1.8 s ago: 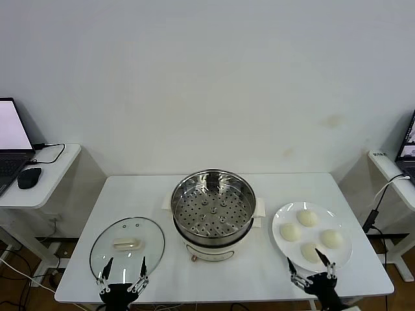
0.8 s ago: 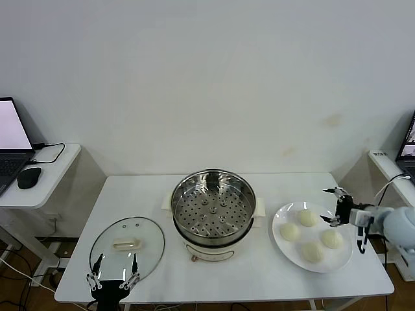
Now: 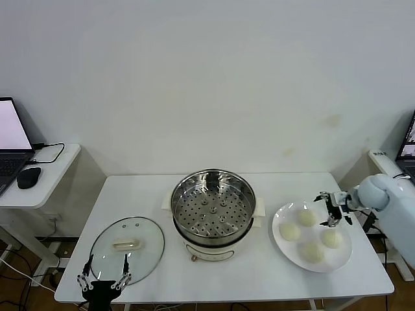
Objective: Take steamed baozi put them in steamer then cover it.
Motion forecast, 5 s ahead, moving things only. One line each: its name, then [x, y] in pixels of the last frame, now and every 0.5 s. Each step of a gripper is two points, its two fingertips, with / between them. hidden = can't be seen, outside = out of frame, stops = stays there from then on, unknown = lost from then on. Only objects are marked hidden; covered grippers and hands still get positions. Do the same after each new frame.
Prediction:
white baozi: [307, 218] [307, 218] [307, 218] [309, 211] [295, 186] [253, 170] [218, 178] [208, 186] stops
robot's left gripper: [93, 256]/[126, 256] [91, 257]/[124, 257] [91, 257]/[124, 256] [90, 255]/[123, 254] [93, 251]/[126, 251] [89, 247]/[122, 247] [85, 248]/[119, 248] [84, 249]/[117, 248] [83, 248]/[117, 247] [85, 248]/[119, 247] [88, 247]/[122, 246]
robot's right gripper: [312, 204]/[317, 226] [306, 208]/[312, 228] [306, 211]/[311, 226] [307, 203]/[312, 217] [290, 170]/[294, 186] [236, 160]/[244, 175] [206, 179]/[218, 190] [201, 185]/[215, 192] [201, 183]/[220, 190] [212, 172]/[232, 186] [270, 175]/[282, 198]

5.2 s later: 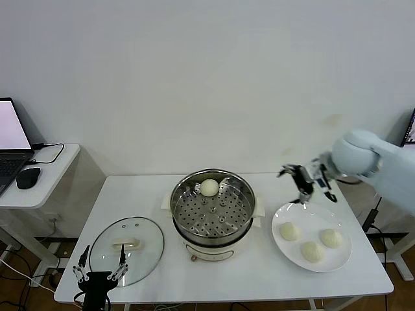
white baozi: [290, 231] [290, 231] [289, 231] [289, 231] [288, 230] [290, 225] [293, 212] [258, 207] [224, 202] [194, 200] [190, 204]
robot's left gripper: [89, 247]/[122, 246] [87, 247]/[121, 246] [84, 248]/[118, 247] [82, 248]/[116, 246] [83, 248]/[117, 247] [83, 247]/[116, 246] [84, 245]/[117, 244] [83, 240]/[117, 239] [80, 238]/[114, 236] stops
robot's right gripper: [292, 186]/[300, 211] [307, 214]/[314, 239] [298, 220]/[304, 244] [286, 220]/[291, 242] [285, 222]/[290, 240] [291, 222]/[295, 237] [293, 190]/[297, 207] [253, 161]/[256, 180] [207, 180]/[210, 198] [191, 195]/[194, 211] [189, 192]/[193, 215]

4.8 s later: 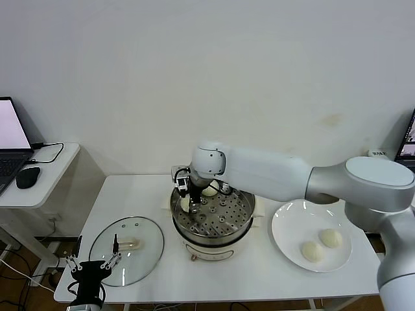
white baozi: [312, 252] [312, 252] [312, 252] [312, 252] [312, 252] [312, 252] [312, 251] [313, 238] [296, 196] [254, 180] [223, 193]
robot's right gripper: [188, 194]/[191, 214] [208, 180]/[214, 203] [272, 185]/[282, 210] [312, 220]/[323, 245] [315, 236]/[326, 261] [310, 241]/[319, 265] [309, 243]/[316, 262] [311, 233]/[317, 250] [296, 178]/[300, 195] [240, 167]/[249, 185] [209, 199]/[224, 211]

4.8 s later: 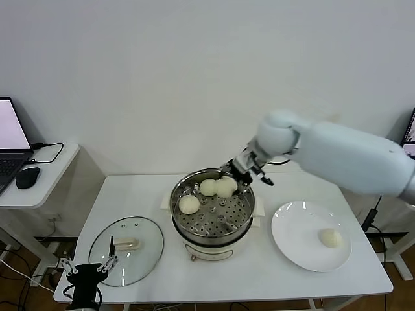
white baozi: [226, 187] [220, 202] [214, 216] [211, 222] stops
white baozi: [331, 238] [331, 238] [331, 238] [331, 238] [331, 238] [331, 238] [331, 238] [331, 238] [331, 238] [331, 237] [327, 223]
robot's left gripper: [77, 240]/[112, 238] [76, 241]/[111, 238] [78, 241]/[113, 239] [77, 240]/[112, 238] [81, 235]/[115, 233] [87, 233]/[120, 233] stops
robot's right gripper: [217, 185]/[230, 200] [202, 211]/[219, 221] [201, 219]/[219, 226] [201, 206]/[224, 218] [242, 175]/[257, 198] [302, 196]/[311, 221] [327, 216]/[334, 240] [335, 226]/[341, 250] [332, 229]/[338, 251] [330, 232]/[334, 248] [330, 218]/[334, 233]

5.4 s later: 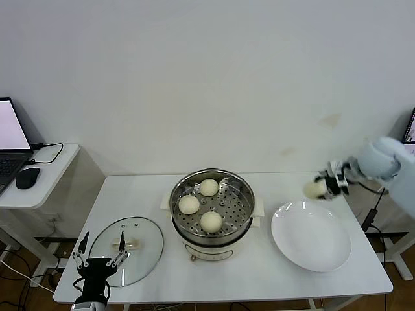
white baozi: [314, 189] [278, 191] [242, 192] [227, 196] [227, 203] stops
robot's left gripper: [88, 234]/[122, 233] [89, 232]/[122, 232] [86, 233]/[120, 232] [87, 233]/[120, 233] [88, 233]/[121, 232] [90, 234]/[123, 233] [96, 238]/[128, 238] [88, 234]/[119, 238] [108, 244]/[121, 257] [117, 238]/[124, 252] [120, 225]/[124, 239]
robot's right gripper: [312, 180]/[315, 196] [259, 160]/[260, 177] [233, 179]/[234, 195] [230, 193]/[231, 209] [231, 183]/[232, 206] [234, 164]/[228, 189] [255, 148]/[235, 167] [317, 184]/[290, 191] [353, 218]/[324, 219] [362, 236]/[332, 235] [366, 243]/[335, 241]

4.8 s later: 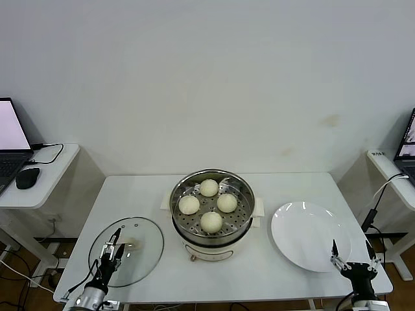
glass lid with cream handle: [127, 251] [127, 251] [122, 249] [115, 245] [99, 216] [136, 202] [163, 202] [191, 201] [208, 201] [210, 202] [212, 203]
robot's left gripper: [119, 230]/[124, 244] [120, 221]/[125, 235] [124, 224]/[126, 230] [115, 223]/[116, 224] [94, 193]/[95, 195] [127, 175]/[128, 177] [171, 171]/[172, 172] [198, 170]/[198, 172] [209, 173]/[209, 175] [213, 177]/[213, 179] [211, 174]/[211, 180]
robot's right gripper: [365, 241]/[335, 239] [366, 244]/[335, 242] [365, 245]/[334, 244] [360, 244]/[329, 243] [353, 244]/[323, 244] [338, 244]/[310, 246] [324, 245]/[297, 248] [318, 246]/[292, 250] [316, 246]/[289, 251] [314, 247]/[287, 251] [312, 247]/[286, 252]

